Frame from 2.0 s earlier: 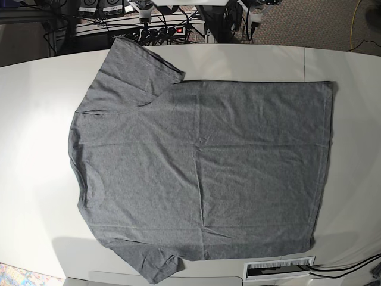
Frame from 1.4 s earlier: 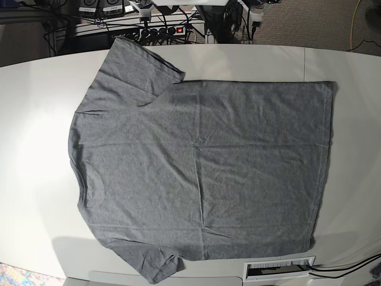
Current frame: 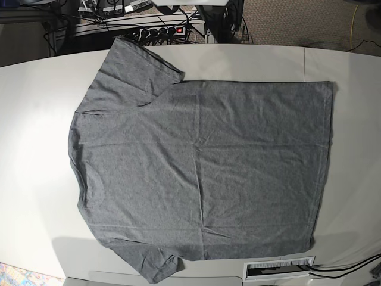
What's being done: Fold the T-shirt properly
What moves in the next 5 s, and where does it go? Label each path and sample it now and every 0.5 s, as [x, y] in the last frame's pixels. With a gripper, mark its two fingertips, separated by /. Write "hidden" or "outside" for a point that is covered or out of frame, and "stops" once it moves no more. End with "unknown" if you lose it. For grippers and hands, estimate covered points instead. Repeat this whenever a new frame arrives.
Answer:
robot's left gripper: outside outside outside [286, 9]/[286, 9] [288, 45]/[288, 45] [289, 67]/[289, 66] [308, 93]/[304, 83] [318, 90]/[315, 79] [317, 92]/[314, 81] [316, 99]/[314, 88] [314, 89]/[314, 87]
robot's right gripper: outside [71, 0]/[71, 0] [52, 19]/[52, 19] [51, 33]/[51, 33] [53, 52]/[53, 52] [46, 55]/[46, 55] [49, 52]/[43, 58] [48, 53]/[42, 59] [46, 57]/[40, 63] [44, 58]/[38, 64] [41, 60]/[35, 66]

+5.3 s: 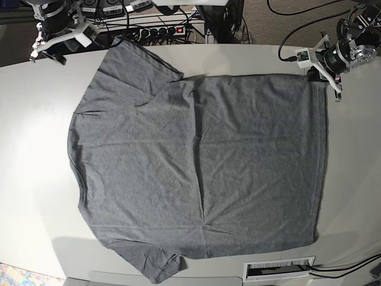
grey T-shirt: [194, 160] [193, 159] [193, 159] [193, 158] [193, 157] [193, 155] [192, 151] [186, 136] [184, 142] [183, 155] [185, 171]
robot's left gripper: [307, 79]/[307, 78] [306, 79]/[305, 78] [301, 78]/[301, 77] [301, 78]/[301, 77] [301, 78]/[301, 77] [301, 78]/[301, 77] [301, 70]/[301, 69] [305, 60]/[305, 59] [303, 99]/[302, 98] [311, 125]/[311, 124] [318, 144]/[317, 143]
robot's right gripper: [64, 48]/[53, 61] [82, 45]/[71, 59] [104, 42]/[94, 55] [104, 44]/[94, 58] [106, 47]/[96, 60] [102, 48]/[101, 49] [92, 43]/[92, 44] [58, 42]/[57, 43] [55, 72]/[54, 73] [51, 106]/[50, 106] [44, 135]/[43, 136]

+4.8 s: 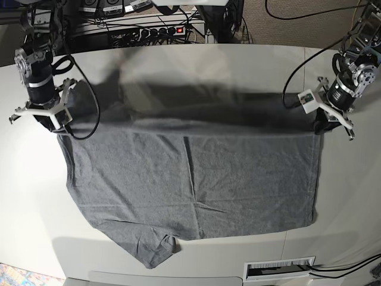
grey T-shirt: [185, 167] [186, 177] [188, 180] [190, 183] stops
robot's left gripper: [316, 135]/[316, 135] [324, 165]/[323, 164] [326, 174]/[325, 173] [327, 174]/[326, 173] [313, 156]/[306, 145] [300, 149]/[297, 144] [290, 125]/[289, 125] [288, 123]/[287, 122] [287, 120]/[286, 120] stops
robot's right gripper: [47, 124]/[46, 124] [41, 150]/[40, 150] [53, 170]/[52, 170] [58, 182]/[58, 182] [67, 168]/[65, 169] [101, 157]/[99, 159] [101, 151]/[101, 151] [113, 155]/[102, 164] [103, 159]/[103, 159] [99, 167]/[94, 171] [107, 156]/[97, 163]

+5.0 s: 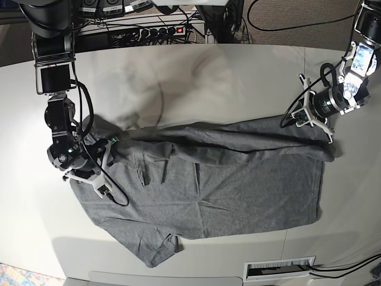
grey T-shirt: [192, 182] [192, 182] [192, 182] [192, 182] [192, 182] [192, 181] [192, 180] [192, 180] [194, 178] [195, 175] [195, 174]
robot's left gripper: [287, 120]/[287, 119] [287, 120]/[287, 119] [287, 120]/[287, 119] [287, 120]/[287, 119] [287, 120]/[287, 119] [287, 119]/[287, 119] [287, 119]/[287, 119] [286, 116]/[286, 116] [285, 114]/[285, 113] [292, 110]/[292, 109] [285, 137]/[284, 137]
robot's right gripper: [106, 158]/[96, 166] [110, 149]/[100, 156] [106, 149]/[106, 149] [108, 160]/[107, 160] [113, 148]/[101, 155] [116, 140]/[113, 142] [100, 169]/[98, 170] [82, 187]/[80, 187] [75, 188]/[64, 194] [90, 179]/[82, 182] [91, 167]/[91, 167]

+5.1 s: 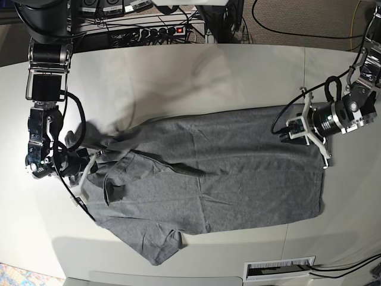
grey T-shirt: [195, 173] [195, 173] [195, 173] [194, 172] [190, 164] [186, 156] [184, 147] [186, 137] [188, 130] [188, 123] [183, 119]
robot's left gripper: [283, 144]/[282, 144] [287, 150]/[284, 142] [277, 148]/[274, 144] [288, 139]/[287, 139] [286, 130]/[285, 129] [292, 109]/[291, 108] [282, 86]/[281, 85] [288, 75]/[288, 75] [285, 61]/[285, 60] [292, 58]/[291, 57] [292, 60]/[291, 60]
robot's right gripper: [93, 162]/[93, 162] [91, 172]/[88, 173] [109, 169]/[109, 169] [98, 159]/[97, 159] [88, 141]/[88, 141] [74, 127]/[73, 127] [71, 113]/[71, 113] [74, 99]/[74, 99] [78, 88]/[78, 88] [74, 79]/[74, 79] [70, 77]/[70, 77]

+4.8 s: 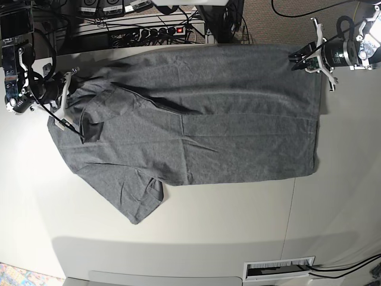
robot's left gripper: [292, 58]/[292, 58] [294, 68]/[294, 67] [323, 137]/[320, 132] [334, 174]/[329, 171] [319, 183]/[309, 180] [307, 173]/[297, 171] [294, 175]/[293, 175] [289, 172]/[288, 172] [298, 172]/[297, 172] [299, 170]/[298, 169] [303, 170]/[302, 170]
robot's right gripper: [70, 76]/[70, 77] [57, 86]/[57, 86] [34, 114]/[34, 114] [49, 125]/[45, 127] [48, 127]/[44, 128] [48, 127]/[44, 129] [40, 145]/[37, 146] [58, 180]/[49, 183] [72, 176]/[62, 181] [80, 166]/[70, 171] [74, 164]/[73, 164]

